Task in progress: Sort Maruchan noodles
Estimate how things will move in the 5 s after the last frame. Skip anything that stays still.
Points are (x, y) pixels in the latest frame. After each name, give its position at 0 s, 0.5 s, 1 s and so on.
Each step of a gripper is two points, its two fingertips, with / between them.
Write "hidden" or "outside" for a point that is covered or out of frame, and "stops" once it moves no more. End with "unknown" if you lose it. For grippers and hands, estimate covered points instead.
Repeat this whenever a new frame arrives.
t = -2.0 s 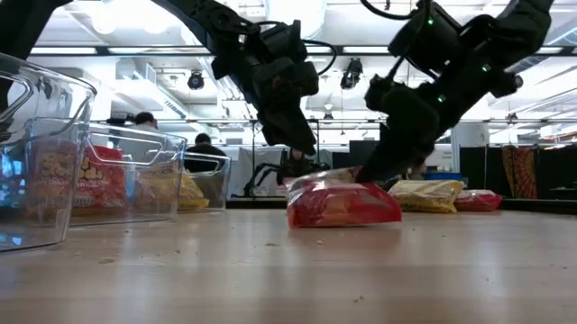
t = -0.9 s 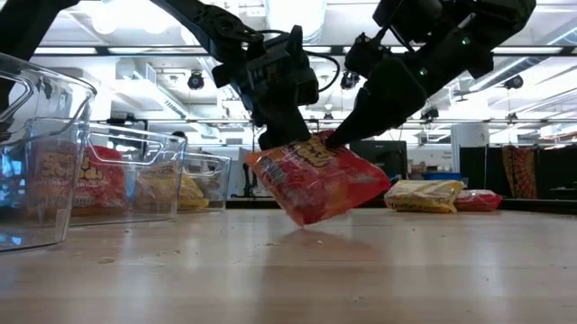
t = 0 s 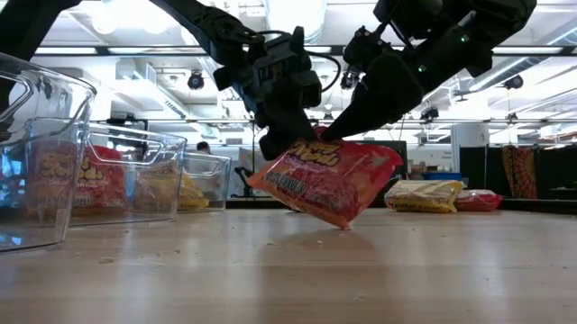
red Saucy Noods noodle packet: (325, 178) (325, 176) (325, 176) (325, 170) (325, 170) (328, 168) (329, 171) (331, 172) (330, 165) (322, 145) (313, 129)
left gripper: (316, 140)/(287, 160) (316, 144)/(288, 159) (313, 145)/(293, 155) (313, 137)/(296, 148) (315, 137)/(297, 148) (317, 135)/(298, 146) (322, 125)/(299, 142) (312, 120)/(297, 138) (290, 96)/(289, 114) (285, 63)/(284, 85) (291, 74)/(286, 89)
right gripper: (321, 139)/(325, 136) (324, 140)/(329, 140) (353, 106)/(354, 121) (352, 130)/(368, 144) (340, 146)/(365, 153) (338, 149)/(357, 153) (341, 154)/(354, 155) (344, 161)/(352, 159) (344, 158)/(351, 154) (338, 139)/(343, 135) (330, 125)/(334, 120)

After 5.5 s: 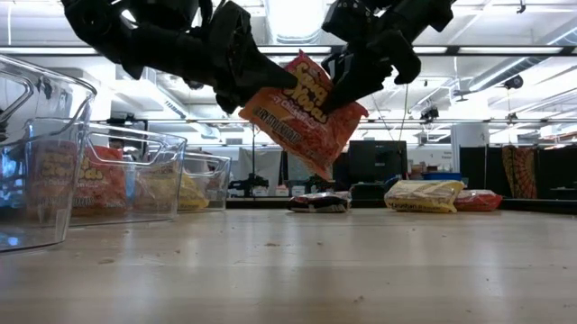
red Saucy Noods noodle packet: (304, 112) (298, 101) (299, 103) (298, 110) (271, 106) (230, 95) (173, 77) (138, 99) (129, 118) (126, 134) (118, 156)
left gripper: (298, 84)/(288, 94) (298, 84)/(290, 91) (297, 87)/(292, 92) (297, 94)/(293, 96) (275, 92)/(271, 95) (235, 79)/(232, 82) (181, 59)/(178, 62) (149, 81)/(144, 84) (142, 102)/(137, 104) (135, 119)/(130, 122) (124, 135)/(118, 138)
right gripper: (322, 111)/(325, 104) (314, 96)/(316, 91) (316, 97)/(318, 91) (337, 93)/(331, 80) (353, 118)/(366, 114) (363, 137)/(364, 133) (361, 149)/(362, 146) stops

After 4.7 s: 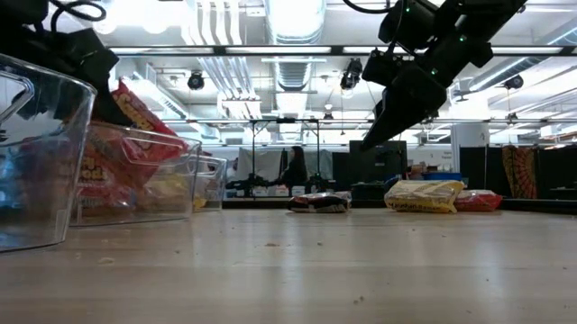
red Saucy Noods noodle packet: (126, 140) (112, 166) (96, 176) stops
black Fire Noodle packet: (319, 202) (319, 202) (319, 202) (319, 202) (319, 202) (319, 202) (319, 202) (319, 202) (319, 204) (322, 205) (337, 206)
left gripper: (133, 125)/(127, 128) (119, 142)/(113, 144) (126, 129)/(109, 133) (168, 104)/(152, 112) (234, 106)/(220, 116) (270, 123)/(252, 128) (266, 143)/(249, 144) (258, 156)/(244, 154) (256, 159)/(242, 157) (262, 163)/(247, 161) (289, 178)/(276, 180)
right gripper: (361, 150)/(362, 147) (361, 150)/(362, 147) (361, 150)/(362, 147) (361, 150)/(362, 147) (361, 150)/(362, 147) (350, 141)/(351, 137) (345, 136)/(337, 129) (328, 178)/(316, 172) (322, 192)/(309, 185) (327, 195)/(313, 188) (362, 192)/(344, 184)

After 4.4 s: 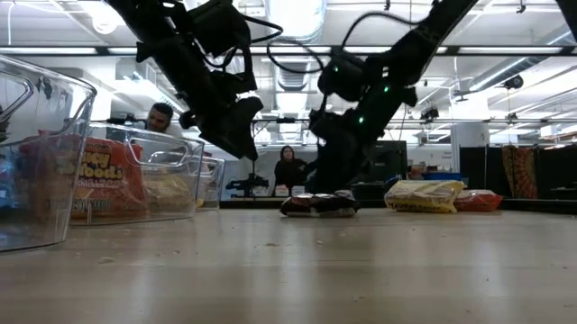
black Fire Noodle packet: (319, 205) (334, 206) (345, 207) (345, 202) (349, 202) (349, 201) (347, 200) (343, 195) (340, 193) (338, 192) (335, 189)
left gripper: (256, 160)/(242, 157) (284, 175)/(271, 176) (310, 186)/(300, 189) (312, 197)/(306, 202) (317, 200)/(310, 206) (316, 200)/(309, 206) (315, 201)/(308, 208) (311, 205)/(304, 213) (308, 207)/(301, 216) (306, 195)/(299, 204) (301, 165)/(293, 174)
right gripper: (320, 195)/(307, 189) (355, 192)/(338, 184) (387, 192)/(365, 181) (385, 201)/(368, 181) (386, 200)/(368, 180) (385, 200)/(369, 179) (379, 198)/(364, 177) (370, 195)/(353, 172) (363, 192)/(345, 170) (360, 190)/(344, 174) (359, 188)/(347, 175)

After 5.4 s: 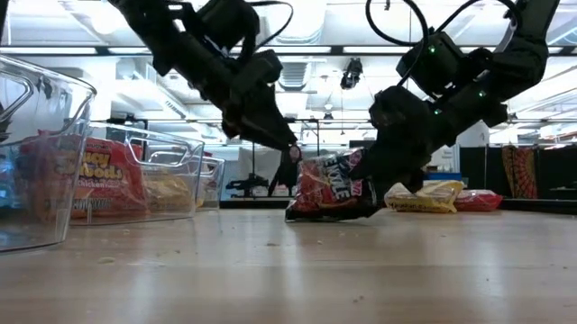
black Fire Noodle packet: (333, 186) (323, 179) (315, 175) (300, 167) (297, 164) (292, 163) (288, 162) (255, 104) (197, 59) (129, 38) (81, 14)
left gripper: (297, 141)/(288, 150) (296, 110)/(292, 122) (295, 112)/(293, 121) (302, 140)/(293, 144) (301, 146)/(294, 148) (296, 149)/(290, 151) (290, 153)/(287, 153) (262, 92)/(258, 94) (206, 43)/(201, 47) (142, 11)/(135, 15) outside
right gripper: (359, 186)/(350, 176) (349, 175)/(342, 174) (340, 166)/(334, 166) (326, 148)/(321, 151) (317, 135)/(312, 136) (320, 126)/(315, 125) (322, 118)/(318, 114) (337, 134)/(334, 131) (349, 171)/(345, 167) (353, 171)/(351, 167) (348, 155)/(345, 151)

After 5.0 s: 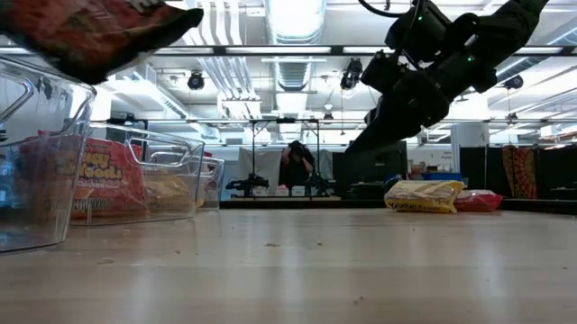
black Fire Noodle packet: (81, 14) (43, 47) (5, 81) (1, 170) (0, 187) stops
clear plastic bin: (36, 153) (36, 153) (36, 153) (47, 155) stops
left gripper: outside outside outside outside outside outside (270, 9)/(259, 37) (281, 51)/(267, 73) (290, 85)/(275, 101) (293, 87)/(279, 101) (291, 102)/(277, 114)
right gripper: (348, 155)/(345, 151) (348, 155)/(345, 151) (348, 155)/(345, 151) (348, 155)/(345, 151) (348, 155)/(345, 151) (348, 155)/(345, 151) (348, 155)/(345, 151) (348, 155)/(345, 151) (348, 155)/(345, 151) (344, 149)/(341, 145) (334, 136)/(331, 130)

